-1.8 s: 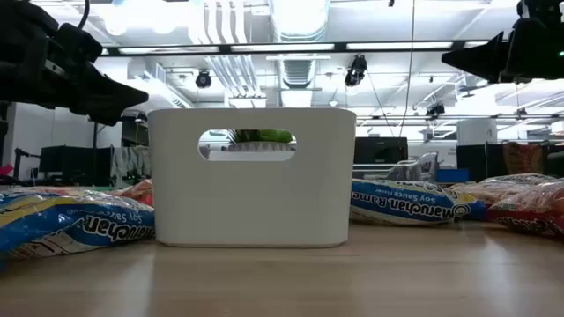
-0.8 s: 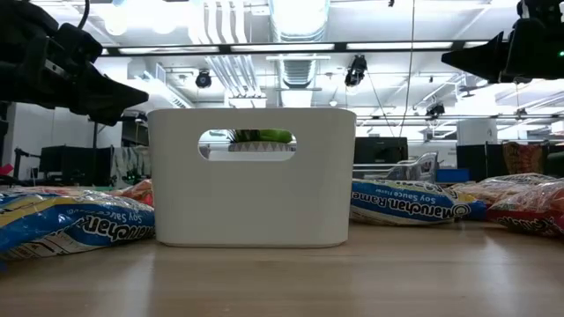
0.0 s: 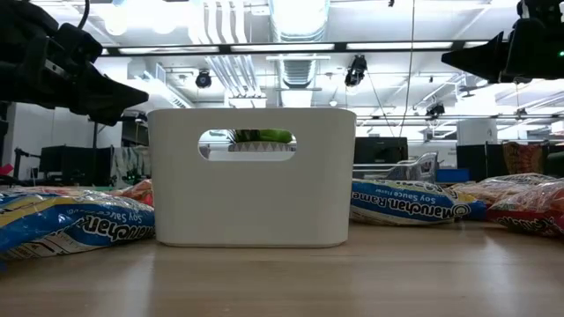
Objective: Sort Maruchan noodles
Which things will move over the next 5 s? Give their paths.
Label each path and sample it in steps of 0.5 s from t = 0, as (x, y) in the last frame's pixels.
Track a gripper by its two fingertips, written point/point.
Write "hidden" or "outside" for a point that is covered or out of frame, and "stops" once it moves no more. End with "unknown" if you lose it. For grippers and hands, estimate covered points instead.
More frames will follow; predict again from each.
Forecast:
robot's left gripper: (146, 99)/(146, 99) (146, 99)/(146, 99) (146, 99)/(146, 99) (148, 85)/(148, 85) (149, 75)/(149, 75) (147, 37)/(147, 37) (159, 73)/(159, 73) (181, 57)/(181, 57) (156, 132)/(156, 132) (156, 173)/(160, 173) (158, 187)/(169, 195)
robot's right gripper: (441, 67)/(441, 67) (441, 67)/(441, 67) (441, 67)/(441, 67) (441, 67)/(441, 67) (441, 66)/(441, 67) (436, 88)/(436, 89) (418, 43)/(418, 43) (417, 36)/(417, 36) stops

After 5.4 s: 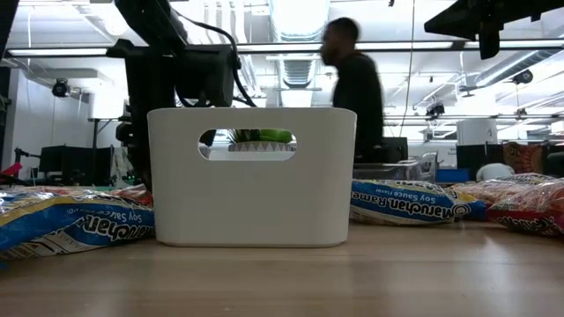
white plastic bin: (252, 177) (252, 177) (252, 177) (252, 177) (252, 177) (235, 176) (245, 176) (291, 174) (292, 173) (286, 173) (287, 173)
red ramen packet: (159, 198) (159, 187) (176, 125) (228, 50) (245, 61) (242, 100) (262, 97) (289, 89) (289, 112) (288, 144) (289, 169)
robot's left gripper: (157, 198)/(163, 204) (148, 180)/(148, 180) (167, 102)/(167, 102) (217, 3)/(216, 3) (221, 40)/(221, 40) (226, 75)/(226, 75) (254, 60)/(254, 60) (279, 54)/(279, 54) (277, 82)/(276, 74) (247, 76)/(239, 49) (230, 100)/(223, 87)

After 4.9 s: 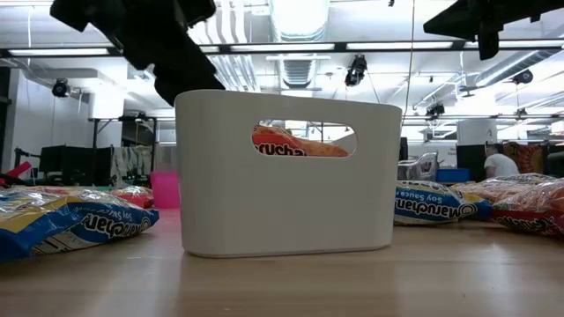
white plastic bin: (287, 173) (287, 173) (304, 173) stops
red ramen packet: (289, 169) (289, 169) (307, 167) stops
robot's left gripper: (221, 94)/(214, 80) (229, 124)/(229, 123) (238, 98)/(238, 98) (225, 40)/(225, 40) (179, 34)/(179, 34) (206, 49)/(206, 49) (210, 17)/(210, 17) outside (197, 4)/(197, 4) (196, 5)/(196, 5) (196, 9)/(196, 9)
robot's right gripper: (416, 38)/(416, 38) (413, 43)/(413, 43) (412, 43)/(413, 43) (412, 45)/(412, 46) (378, 14)/(378, 15) (349, 31)/(349, 31) (323, 49)/(323, 49) (320, 49)/(320, 50) (385, 139)/(385, 139) (373, 161)/(383, 163) (339, 121)/(358, 130)

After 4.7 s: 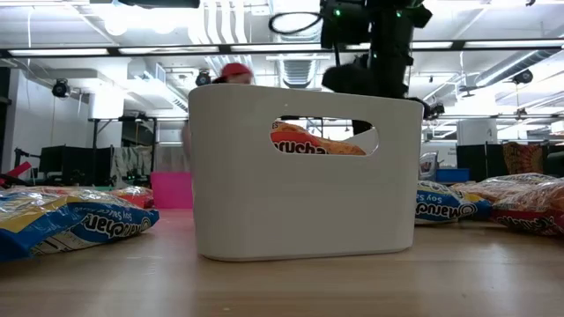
robot's left gripper: (196, 5)/(196, 5) (195, 11)/(195, 11) (146, 77)/(146, 77) (73, 122)/(73, 122) (118, 102)/(118, 102) (142, 82)/(142, 82) (142, 84)/(142, 84) (149, 82)/(149, 82) (154, 71)/(154, 71) (173, 2)/(173, 2) (156, 17)/(156, 17)
robot's right gripper: (356, 147)/(373, 152) (329, 115)/(348, 125) (280, 86)/(296, 102) (263, 92)/(279, 108) (365, 132)/(383, 138) (377, 166)/(394, 163) (387, 202)/(405, 197) (396, 209)/(400, 208) (381, 169)/(382, 169) (343, 103)/(344, 103) (331, 78)/(331, 79)

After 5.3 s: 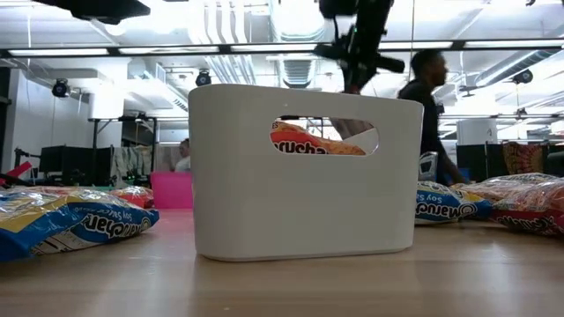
robot's left gripper: (149, 13)/(149, 13) (142, 8)/(142, 8) (143, 9)/(143, 9) (146, 8)/(146, 8) outside (174, 30)/(174, 30) (186, 43)/(186, 43) (203, 3)/(203, 3) (204, 3)/(204, 3) outside (145, 94)/(145, 94)
robot's right gripper: (351, 102)/(352, 102) (364, 140)/(364, 140) (353, 168)/(354, 168) (337, 154)/(349, 153) (326, 94)/(339, 97) (352, 63)/(356, 76) (385, 46)/(382, 61) (415, 8)/(408, 23) outside outside outside

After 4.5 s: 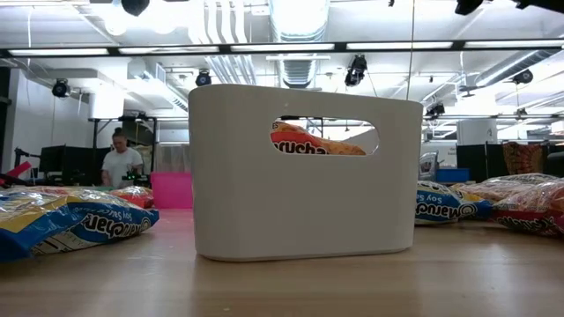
red ramen packet: (48, 201) (48, 201) (48, 201) (48, 201) (48, 201) (48, 201) (48, 201) (62, 196) (76, 191) (149, 140) (232, 64)
robot's left gripper: outside (145, 94)/(145, 94) (134, 150)/(138, 151) (108, 172)/(123, 182) (60, 176)/(64, 179) (36, 180)/(39, 180) (46, 198)/(56, 204) (48, 212)/(53, 220) (66, 204)/(66, 205) (160, 107)/(160, 107) outside

